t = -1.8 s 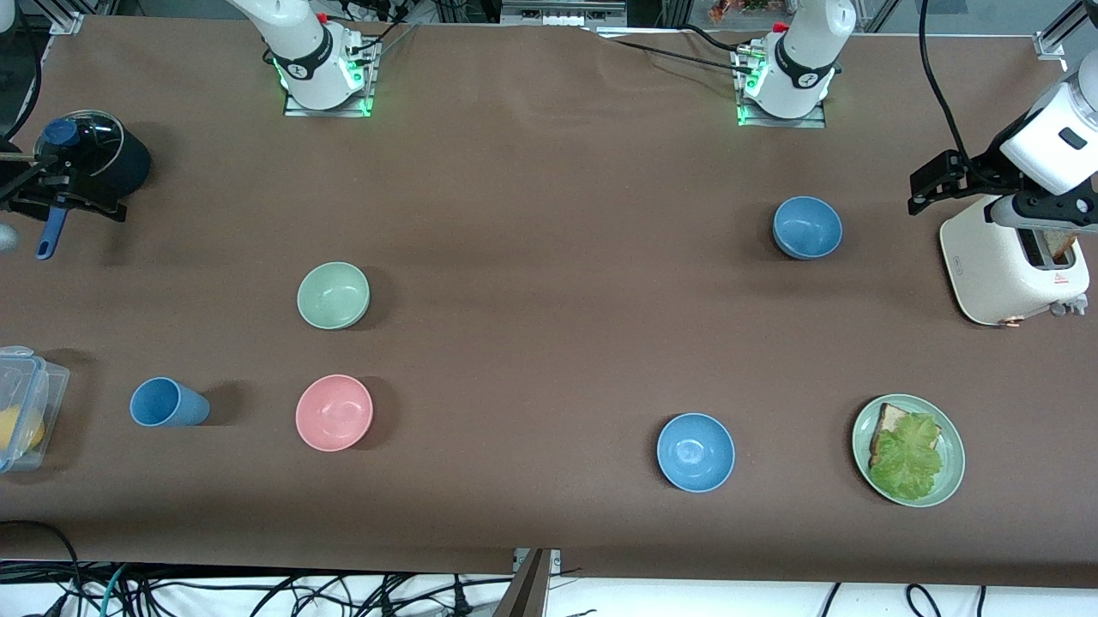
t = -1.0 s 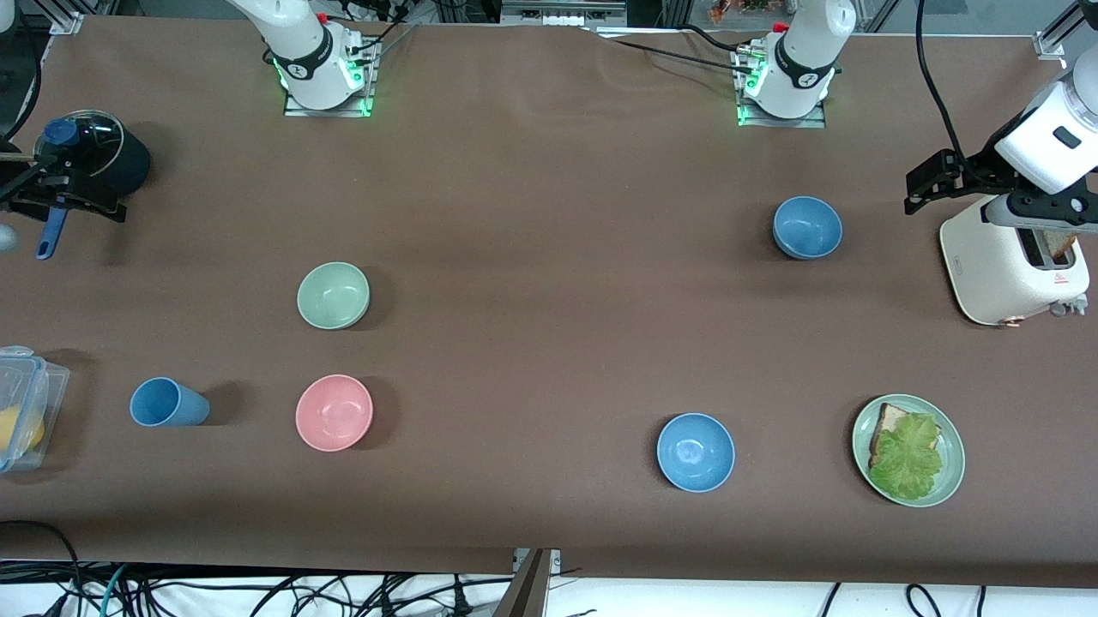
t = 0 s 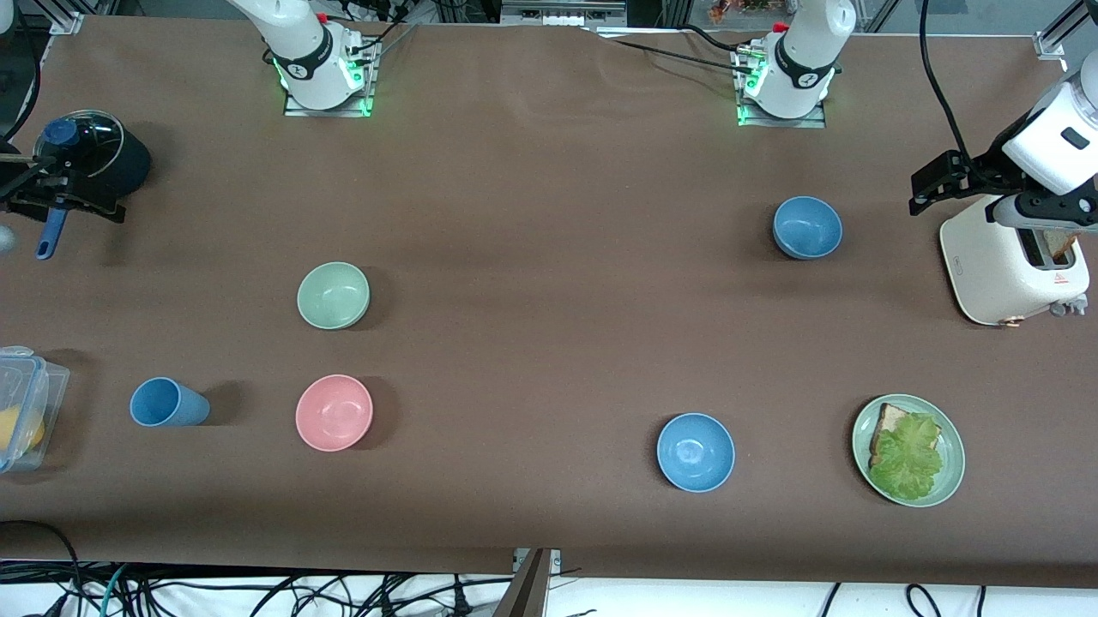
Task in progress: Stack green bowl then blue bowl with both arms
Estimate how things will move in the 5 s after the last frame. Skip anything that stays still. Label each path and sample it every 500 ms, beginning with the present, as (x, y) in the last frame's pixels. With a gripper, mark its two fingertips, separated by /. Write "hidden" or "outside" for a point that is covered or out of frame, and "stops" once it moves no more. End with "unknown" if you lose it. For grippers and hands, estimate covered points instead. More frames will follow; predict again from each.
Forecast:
robot's right gripper: (49, 215)/(120, 217) (49, 215)/(120, 217) (49, 215)/(119, 217) (49, 215)/(119, 217) (66, 226)/(134, 227) (139, 269)/(196, 269) (203, 293)/(251, 294) (240, 293)/(282, 293) (262, 295)/(303, 293) (273, 297)/(313, 294) (306, 300)/(323, 298)

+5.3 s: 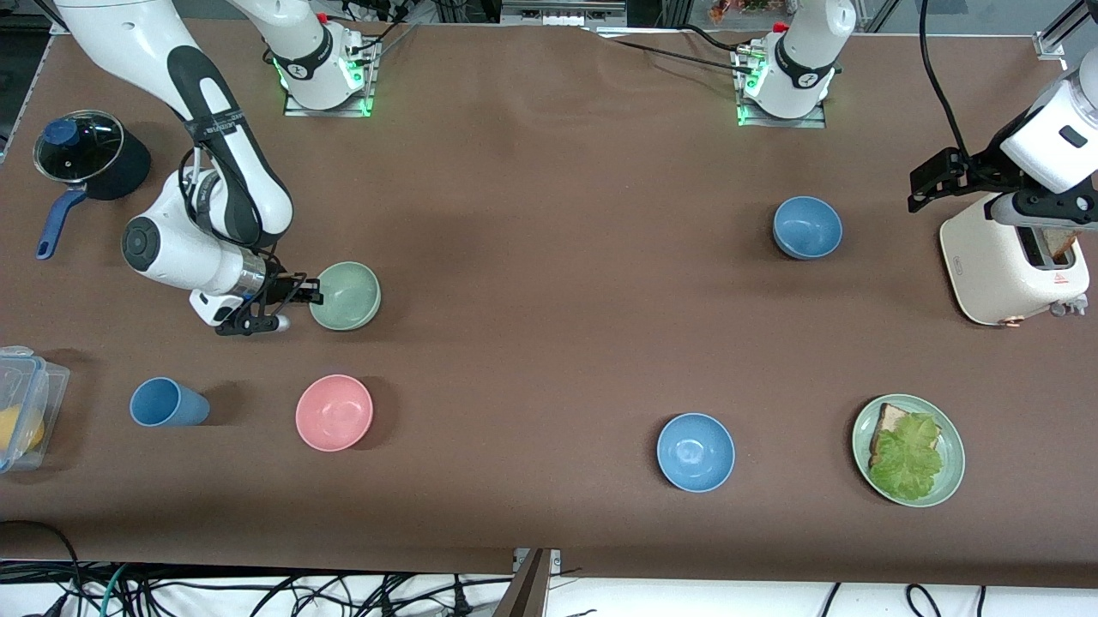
green bowl: (345, 295) (368, 298) (459, 285) (547, 286) (564, 290) stops
robot's left gripper: (912, 206)/(982, 211) (914, 206)/(983, 211) (914, 206)/(984, 211) (914, 206)/(984, 211) (914, 206)/(984, 211) (915, 206)/(984, 211) (915, 206)/(985, 211) (916, 206)/(985, 211) (917, 206)/(987, 211) (901, 207)/(964, 210) (867, 210)/(919, 216)
robot's right gripper: (317, 301)/(318, 300) (341, 307)/(342, 307) (430, 293)/(432, 293) (519, 292)/(520, 292) (533, 293)/(535, 293) (540, 286)/(542, 286) (527, 295)/(547, 294) (448, 311)/(497, 312) (275, 324)/(328, 322) (178, 298)/(234, 301) (67, 259)/(135, 264)

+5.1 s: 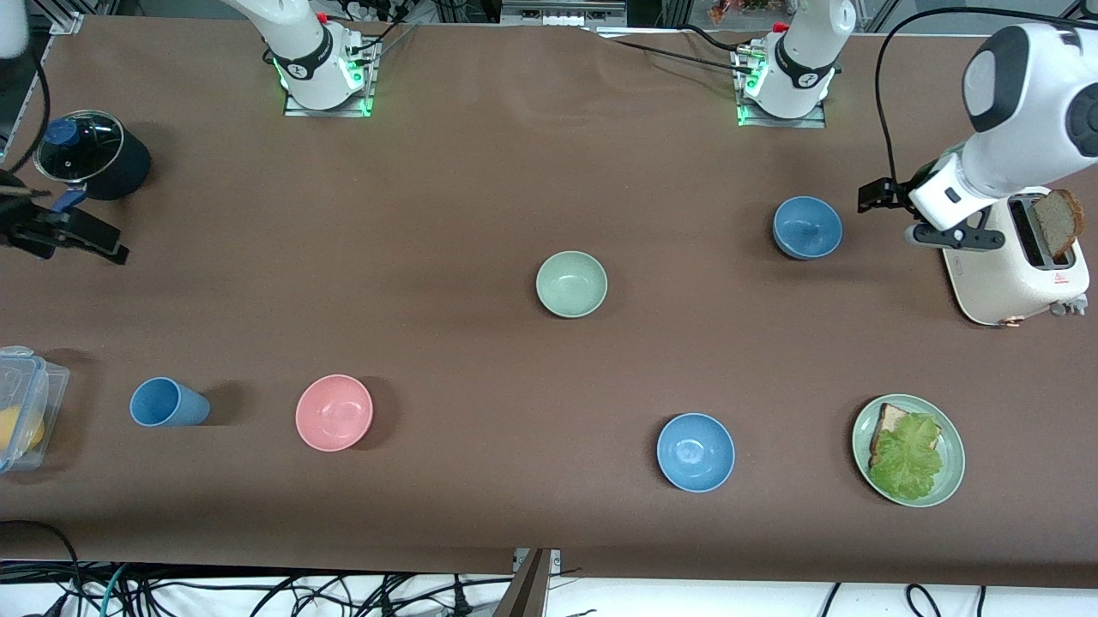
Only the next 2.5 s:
robot's left gripper: (862, 208)/(913, 213) (829, 216)/(875, 220) (815, 228)/(857, 235) (834, 238)/(852, 242) (840, 240)/(843, 240) (842, 232)/(844, 233)
robot's right gripper: (54, 253)/(123, 258) (22, 232)/(90, 234) (45, 218)/(117, 216) (44, 219)/(116, 217) (57, 229)/(126, 227) (62, 236)/(132, 233)

